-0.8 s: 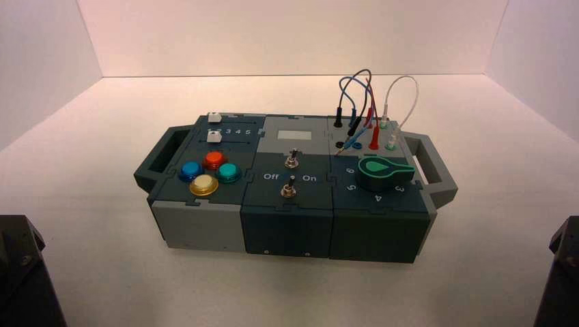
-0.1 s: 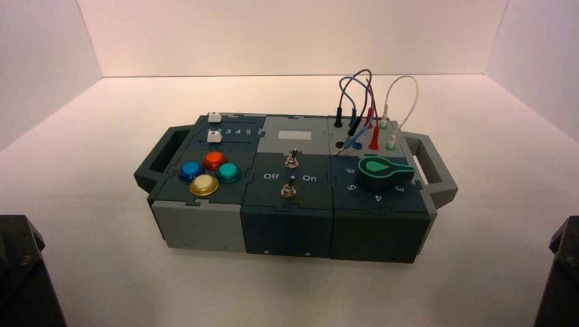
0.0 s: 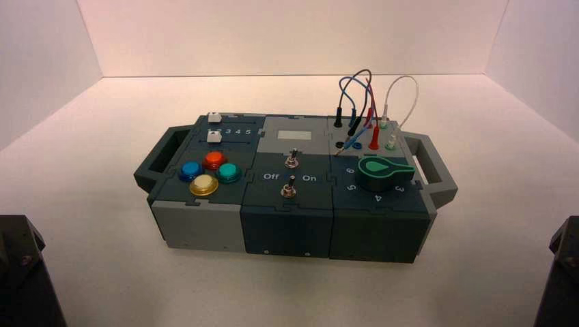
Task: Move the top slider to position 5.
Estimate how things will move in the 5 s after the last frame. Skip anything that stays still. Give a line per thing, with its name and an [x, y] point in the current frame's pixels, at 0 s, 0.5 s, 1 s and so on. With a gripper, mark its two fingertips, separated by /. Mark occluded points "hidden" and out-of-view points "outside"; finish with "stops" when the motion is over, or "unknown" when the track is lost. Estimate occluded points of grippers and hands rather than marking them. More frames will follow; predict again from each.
white slider knob: [214, 117] [214, 117] [214, 117] [214, 117] [214, 117] [214, 117] [217, 117] [225, 117] [232, 118] [240, 118] [248, 118]
robot's left gripper: outside outside [123, 8]/[123, 8] [161, 62]/[161, 62] [191, 98]/[192, 98] [199, 108]/[199, 108] [208, 110]/[208, 110] [220, 112]/[221, 112] [235, 114]/[235, 114] [250, 115]/[250, 115] [251, 116]/[251, 116]
robot's right gripper: outside outside outside [394, 16]/[394, 16] [365, 35]/[366, 35] stops

